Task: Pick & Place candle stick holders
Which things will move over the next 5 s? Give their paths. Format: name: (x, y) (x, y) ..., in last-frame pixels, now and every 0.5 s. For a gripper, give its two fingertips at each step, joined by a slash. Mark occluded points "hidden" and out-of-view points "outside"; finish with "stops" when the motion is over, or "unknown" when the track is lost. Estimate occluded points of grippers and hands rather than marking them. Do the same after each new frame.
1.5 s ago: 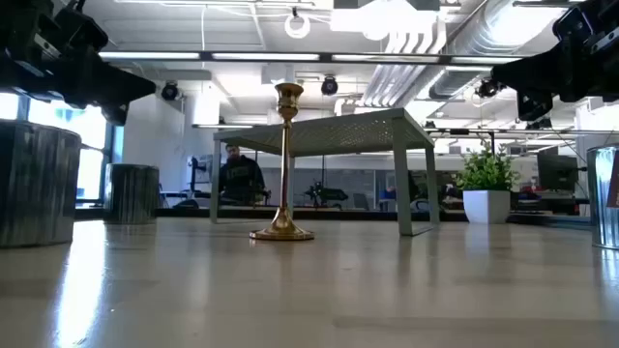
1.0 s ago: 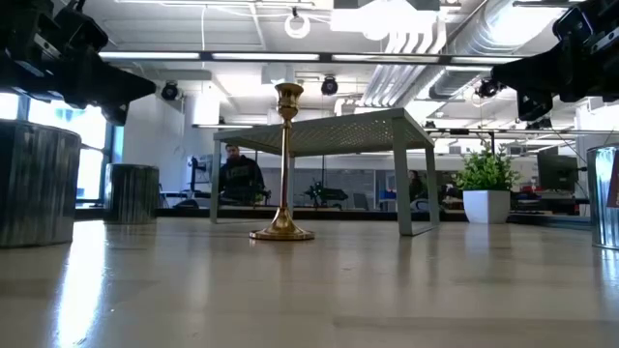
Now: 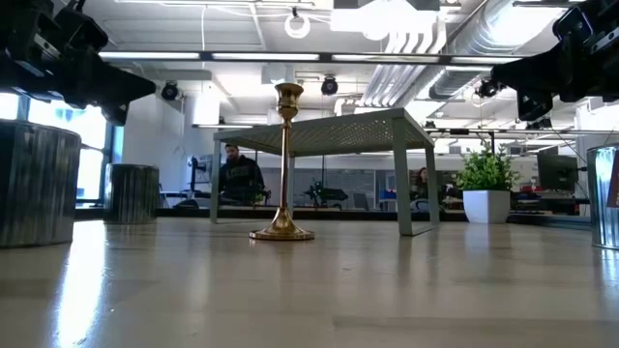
robot's left gripper: (152, 89)/(152, 89) (152, 89)/(152, 89) (157, 81)/(157, 81) (159, 71)/(159, 71) (149, 66)/(149, 66) (155, 70)/(155, 70) (168, 92)/(166, 77) (168, 92)/(166, 77) (168, 97)/(167, 84) (167, 100)/(168, 86) (167, 90)/(161, 63)

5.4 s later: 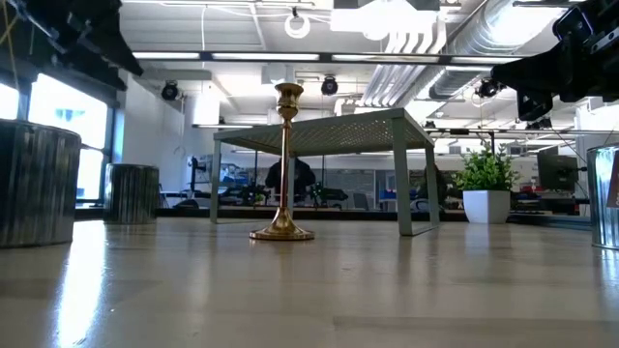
ribbed metal cup: (132, 194) (132, 194) (132, 194) (132, 194) (132, 194) (132, 194) (136, 194) (138, 194) (140, 192) (144, 157) (166, 80)
robot's left gripper: (129, 87)/(143, 75) (112, 81)/(134, 82) (122, 111)/(151, 111) (113, 155)/(138, 153) (126, 158)/(150, 156) (121, 171)/(146, 168) (125, 184)/(149, 181) (123, 194)/(148, 192) (130, 192)/(151, 194) (127, 151)/(145, 156) (154, 85)/(176, 83)

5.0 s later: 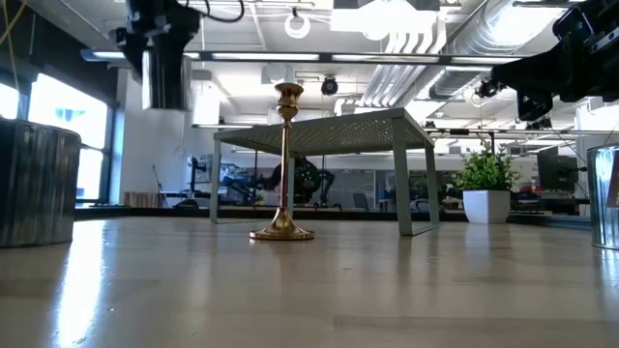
ribbed metal cup: (166, 80) (214, 60) (266, 88) (288, 104) (294, 109) (297, 110) (301, 110) (305, 110) stops
robot's left gripper: (154, 85)/(176, 83) (203, 67)/(224, 63) (267, 95)/(287, 89) (273, 116)/(294, 109) (284, 126)/(306, 116) (284, 127)/(307, 115) (287, 125)/(306, 108) (286, 117)/(305, 105) (283, 76)/(300, 57) outside outside

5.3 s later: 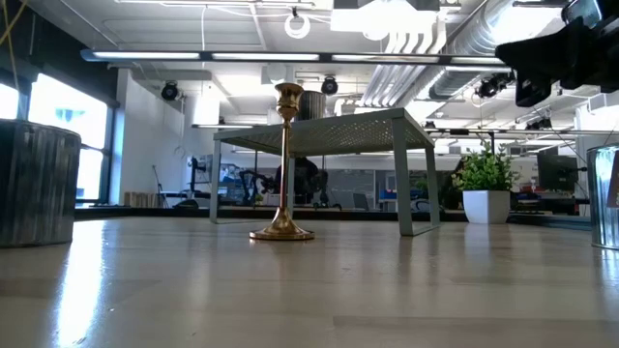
robot's left gripper: outside outside (160, 19)/outside (154, 9)/outside (141, 48)/(99, 3) (138, 47)/outside (137, 52)/outside (136, 52)/outside (136, 54)/outside (135, 61)/(90, 7) (134, 61)/(89, 6)
robot's right gripper: (499, 48)/(498, 48) (508, 42)/(507, 43) (509, 43)/(500, 52) outside/(494, 15) outside outside outside outside outside outside outside

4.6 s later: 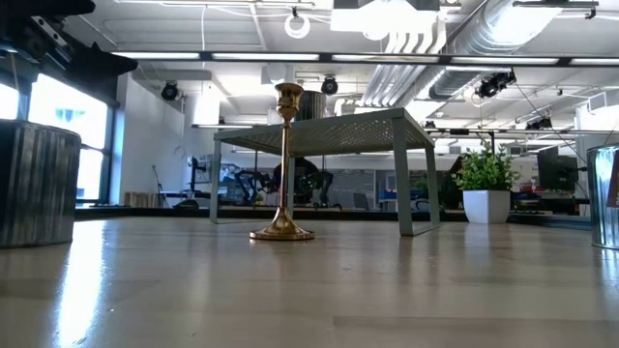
brass candlestick: hidden hidden hidden hidden hidden hidden hidden hidden (360, 36) (367, 53) (381, 63)
robot's left gripper: (135, 61)/(89, 7) (134, 61)/(89, 6) (134, 61)/(88, 6) (134, 62)/(89, 7) (134, 62)/(89, 7) (134, 63)/(89, 8) (134, 64)/(89, 11) (135, 70)/(91, 29) (135, 72)/(91, 31) (136, 70)/(90, 40) (135, 75)/(87, 48)
robot's right gripper: outside outside outside outside outside outside outside outside (376, 8)/(375, 11) (379, 29)/(380, 33) (380, 35)/(383, 40)

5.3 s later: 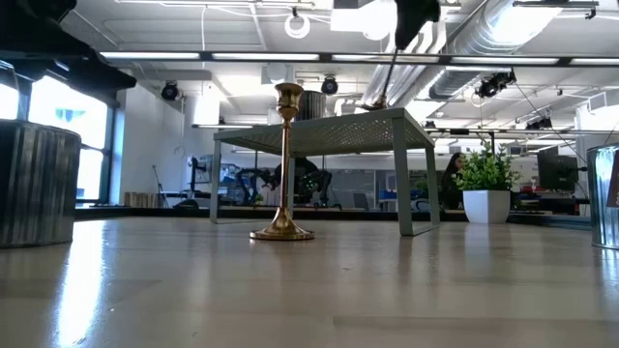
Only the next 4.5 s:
brass candlestick: (391, 70) (412, 77) (410, 82) (396, 85) stops
robot's left gripper: (134, 79)/(87, 51) (134, 76)/(88, 47) (135, 75)/(88, 46) (131, 74)/(79, 42) (131, 74)/(78, 42) (123, 75)/(59, 33) (123, 42)/outside (129, 31)/outside (96, 51)/outside (44, 86)/(30, 46)
robot's right gripper: (399, 46)/(402, 51) (419, 51)/(422, 56) (413, 64)/(416, 68) (400, 61)/(411, 71) (409, 58)/(422, 71) (416, 28)/(425, 50) (428, 1)/(430, 23) outside/(429, 7) outside outside

